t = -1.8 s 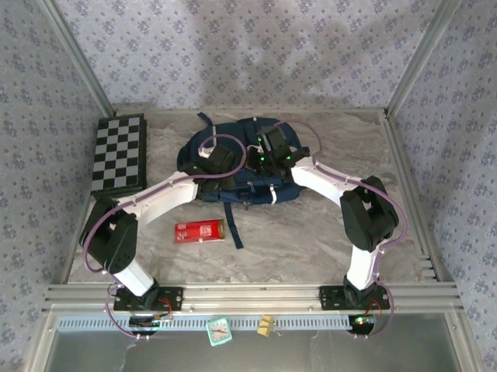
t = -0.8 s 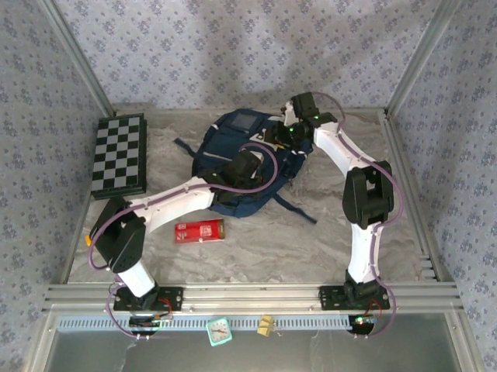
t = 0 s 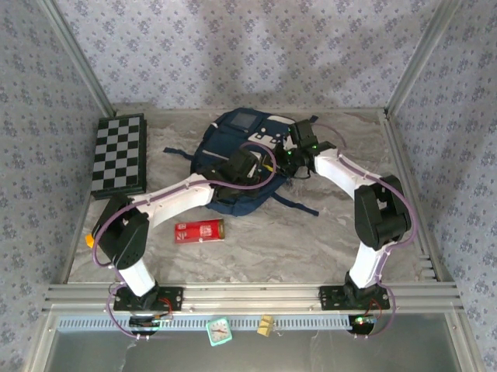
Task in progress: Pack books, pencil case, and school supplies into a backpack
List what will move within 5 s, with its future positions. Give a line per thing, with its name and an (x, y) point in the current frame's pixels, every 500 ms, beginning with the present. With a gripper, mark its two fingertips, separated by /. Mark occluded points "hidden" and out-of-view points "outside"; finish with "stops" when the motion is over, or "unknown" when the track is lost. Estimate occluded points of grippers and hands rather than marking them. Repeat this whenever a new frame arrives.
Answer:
navy blue backpack: (245, 160) (250, 161) (250, 162) (249, 162) (252, 160) (256, 158) stops
left gripper: (261, 184)/(262, 181) (266, 186)/(267, 183) (281, 185)/(282, 182) (280, 184)/(280, 180) (251, 184)/(252, 181) (233, 183)/(233, 180) (231, 179)/(232, 176) (223, 181)/(224, 175) (199, 205)/(200, 193) (186, 232)/(183, 220) (189, 233)/(185, 222)
right gripper: (268, 167)/(271, 161) (280, 159)/(280, 154) (288, 160)/(288, 155) (283, 171)/(285, 167) (288, 162)/(290, 157) (293, 155)/(295, 150) (292, 153)/(294, 148) (290, 159)/(290, 151) (269, 186)/(267, 174) (237, 219)/(233, 207) (229, 227)/(225, 217)

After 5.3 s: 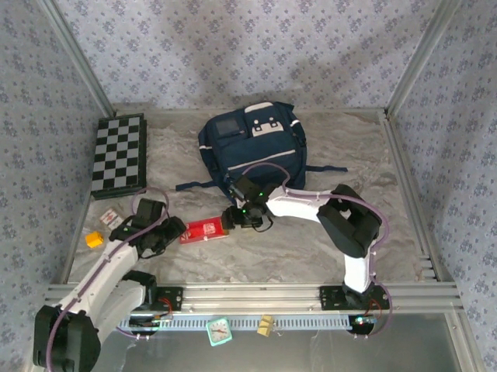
red stationery pack: (203, 230) (203, 230) (201, 229) (198, 227) (202, 223) (229, 192) (297, 154) (319, 159) (320, 164) (293, 162) (264, 159)
left gripper: (186, 232)/(182, 222) (186, 233)/(183, 225) (182, 238)/(179, 230) (182, 238)/(179, 230) (185, 236)/(182, 229) (180, 190)/(175, 179) (236, 173)/(236, 165) (254, 172)/(256, 166) (261, 165)/(263, 161) stops
right gripper: (226, 229)/(223, 219) (220, 228)/(216, 219) (214, 228)/(210, 219) (214, 223)/(210, 217) (217, 221)/(214, 215) (242, 195)/(242, 188) (308, 160)/(310, 154) (331, 165)/(333, 160) (333, 169)/(335, 164) (306, 166)/(308, 162) (276, 161)/(278, 157)

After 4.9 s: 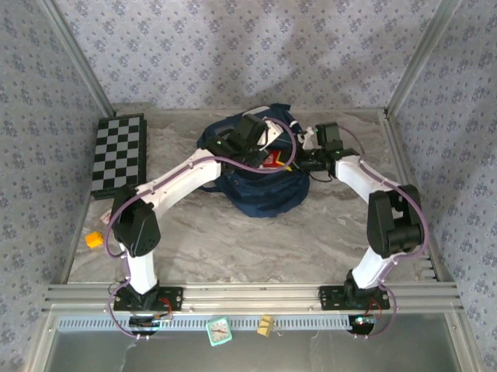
left gripper: (262, 163)/(265, 160) (260, 164)/(263, 161) (259, 162)/(261, 159) (259, 161)/(261, 158) (261, 169)/(265, 163) (238, 175)/(246, 162) (218, 174)/(229, 157) (229, 174)/(239, 158) (236, 176)/(243, 162) (242, 179)/(247, 167) (242, 178)/(248, 167)
right gripper: (276, 162)/(278, 157) (277, 160)/(279, 155) (280, 158)/(280, 152) (298, 159)/(299, 149) (307, 169)/(305, 158) (289, 183)/(283, 174) (273, 188)/(266, 178) (271, 185)/(265, 175) (263, 188)/(259, 181) (254, 192)/(253, 187) (258, 196)/(257, 191)

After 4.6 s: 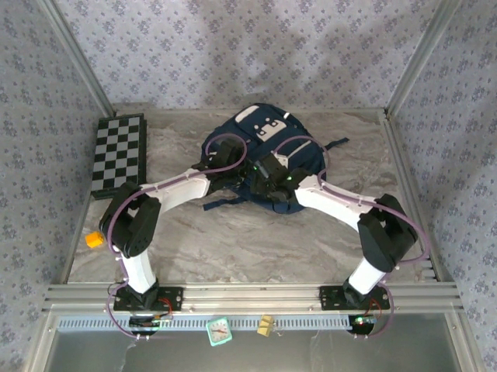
navy blue backpack: (265, 158) (265, 158) (265, 159) (263, 159) (262, 159) (260, 160) (256, 159) (252, 158) (252, 158) (246, 161) (241, 164)
left gripper: (243, 179)/(248, 167) (242, 178)/(248, 167) (241, 178)/(248, 166) (239, 177)/(246, 165) (236, 176)/(244, 164) (233, 175)/(241, 164) (220, 164)/(230, 153) (215, 181)/(228, 160) (231, 192)/(241, 174) (218, 190)/(228, 174) (205, 188)/(214, 174)
right gripper: (252, 192)/(252, 188) (260, 196)/(258, 192) (267, 201)/(265, 196) (273, 199)/(270, 194) (278, 197)/(275, 191) (283, 194)/(280, 188) (268, 195)/(265, 190) (253, 202)/(251, 196) (253, 202)/(251, 196) (257, 200)/(255, 195) (261, 198)/(259, 193)

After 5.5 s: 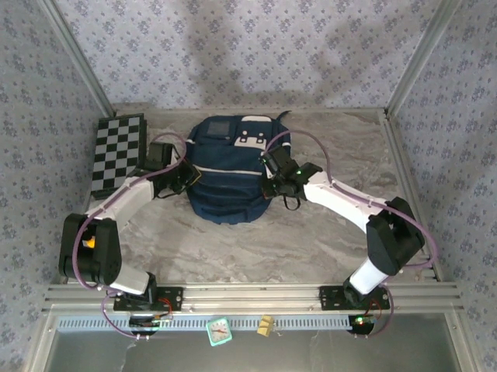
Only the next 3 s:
left gripper: (192, 185)/(200, 174) (190, 174)/(196, 165) (181, 174)/(184, 164) (171, 177)/(170, 165) (170, 190)/(168, 177) (175, 191)/(175, 181) (173, 190)/(173, 179)
right gripper: (265, 196)/(262, 191) (264, 187)/(261, 182) (288, 185)/(287, 177) (317, 186)/(319, 174) (340, 194)/(344, 179) (325, 196)/(325, 184) (325, 195)/(325, 181)

